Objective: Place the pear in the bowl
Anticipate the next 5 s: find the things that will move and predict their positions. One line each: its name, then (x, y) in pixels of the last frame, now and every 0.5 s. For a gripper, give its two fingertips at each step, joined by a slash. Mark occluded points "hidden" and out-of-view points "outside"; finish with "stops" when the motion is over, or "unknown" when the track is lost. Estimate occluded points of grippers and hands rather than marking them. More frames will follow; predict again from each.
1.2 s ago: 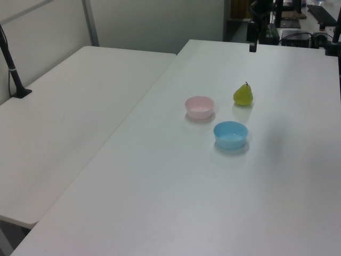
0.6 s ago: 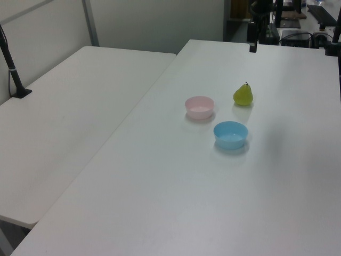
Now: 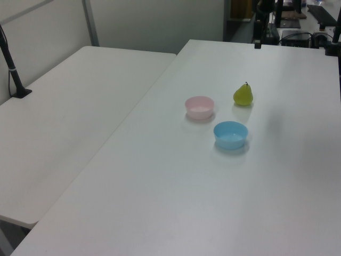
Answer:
green pear: (243, 95) (243, 95) (243, 96) (244, 95) (244, 85) (240, 63) (217, 74) (200, 90) (197, 99) (196, 103) (196, 103)
gripper: (263, 38)/(258, 48) (255, 63)/(251, 73) (248, 82)/(244, 93) (244, 92)/(242, 99) (248, 82)/(246, 89) (243, 59)/(239, 66) (219, 71)/(213, 78) (205, 87)/(198, 94) (201, 95)/(194, 101) (202, 98)/(195, 105) (205, 86)/(194, 97)

